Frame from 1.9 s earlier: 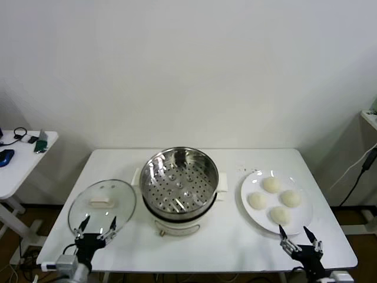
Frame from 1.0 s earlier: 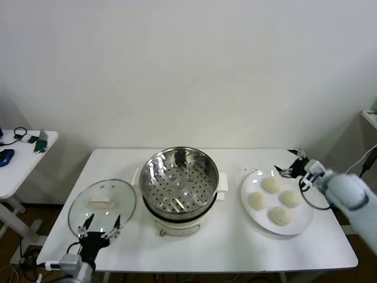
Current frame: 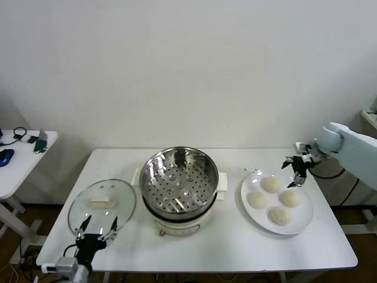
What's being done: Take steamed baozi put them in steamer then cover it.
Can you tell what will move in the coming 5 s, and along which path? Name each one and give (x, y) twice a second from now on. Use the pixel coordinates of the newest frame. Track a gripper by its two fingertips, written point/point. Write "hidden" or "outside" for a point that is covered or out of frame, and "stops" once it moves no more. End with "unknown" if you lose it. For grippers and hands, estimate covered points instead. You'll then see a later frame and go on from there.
white baozi: (271, 185) (271, 185) (270, 184) (269, 182) (268, 170) (237, 163) (199, 157) (183, 165) (180, 168) stops
robot's right gripper: (280, 169)/(286, 188) (273, 174)/(279, 192) (272, 175)/(278, 192) (271, 178)/(276, 192) (265, 158)/(272, 171) (220, 123)/(234, 135) (184, 152)/(202, 158) (175, 165)/(191, 169) (173, 165)/(190, 169) (180, 152)/(201, 159) (233, 140)/(249, 157)

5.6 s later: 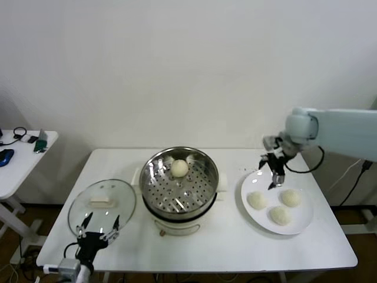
white baozi: (257, 200) (257, 200) (257, 200) (257, 197) (257, 184) (230, 148) (184, 150) (164, 172) (162, 183) stops
robot's right gripper: (262, 175)/(270, 196) (259, 187)/(265, 207) (259, 190)/(263, 210) (258, 192)/(261, 208) (258, 176)/(262, 190) (224, 134)/(229, 150) (177, 150)/(182, 167) (165, 168)/(170, 183) (162, 174)/(168, 194) (173, 166)/(181, 187) (245, 162)/(255, 184)

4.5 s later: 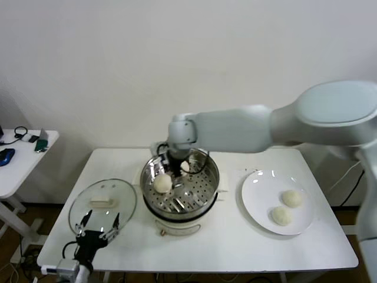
white baozi: (280, 215) (280, 215) (280, 215) (280, 215) (280, 215) (277, 208) (270, 177) (215, 142) (183, 185) (179, 198) (177, 203)
robot's right gripper: (173, 166)/(181, 187) (245, 162)/(255, 184) (282, 188)/(293, 211) (281, 200)/(291, 222) (279, 206)/(287, 227) (278, 206)/(285, 223) (261, 164)/(273, 179) (200, 143)/(220, 153) (175, 188)/(196, 190) (172, 204)/(191, 205) (169, 195)/(194, 197)

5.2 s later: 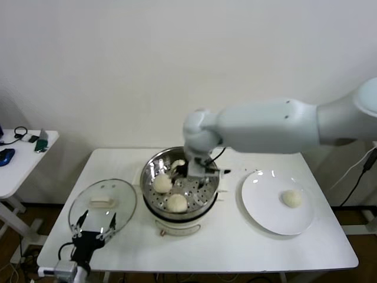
white baozi: (291, 198) (291, 198) (291, 198) (291, 198) (287, 187) (283, 172) (260, 162) (210, 158) (202, 176) (200, 182) (199, 185)
robot's right gripper: (181, 181)/(206, 187) (254, 152)/(272, 170) (292, 170)/(304, 190) (293, 184)/(302, 202) (289, 189)/(297, 207) (289, 183)/(296, 199) (254, 139)/(261, 156) (208, 153)/(215, 172) (201, 172)/(207, 189) (198, 173)/(206, 192) (192, 160)/(197, 181)

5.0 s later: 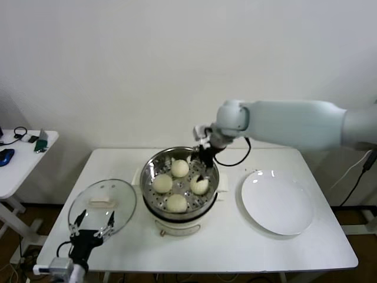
glass lid with white handle: (102, 209) (102, 209) (102, 209) (102, 209) (102, 209) (102, 209) (102, 209) (102, 209) (100, 208) (88, 191) (100, 172)
robot's left gripper: (85, 212)/(112, 213) (85, 204)/(112, 204) (83, 198)/(110, 199) (65, 189)/(92, 197) (78, 190)/(91, 202) (88, 196)/(94, 209) (90, 191)/(95, 204) (93, 192)/(96, 200) (95, 195)/(96, 196) (81, 181)/(82, 182) (74, 148)/(76, 150)
robot's right gripper: (192, 160)/(197, 181) (212, 103)/(202, 123) (260, 107)/(241, 118) (298, 163)/(276, 166) (302, 201)/(280, 201) (299, 218)/(276, 217) (300, 225)/(276, 222) (298, 227)/(274, 225) (299, 229)/(275, 226) (299, 228)/(275, 225) (294, 228)/(270, 226)

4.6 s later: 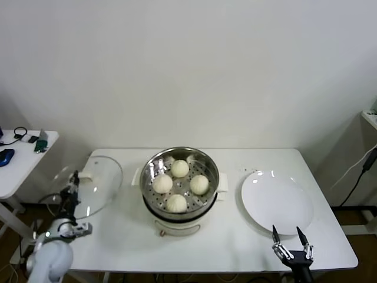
glass lid with white handle: (85, 187) (104, 168) (146, 169) (177, 172) (182, 175) (181, 178) stops
robot's left gripper: (77, 175)/(78, 176) (82, 146)/(83, 147) (136, 152)/(137, 154) (169, 153)/(169, 155) (176, 158)/(176, 160) (176, 161)/(176, 163) (177, 162)/(177, 163) (174, 163)/(174, 164) (177, 162)/(178, 166) (171, 157)/(176, 172) (151, 157)/(167, 173)
robot's right gripper: (299, 228)/(275, 226) (292, 227)/(268, 225) (287, 226)/(263, 225) (288, 228)/(265, 228) (292, 230)/(268, 229) (294, 229)/(270, 228) (296, 229)/(272, 228) (296, 230)/(271, 229) (296, 230)/(271, 229) (293, 230)/(269, 230) (297, 227)/(273, 226)

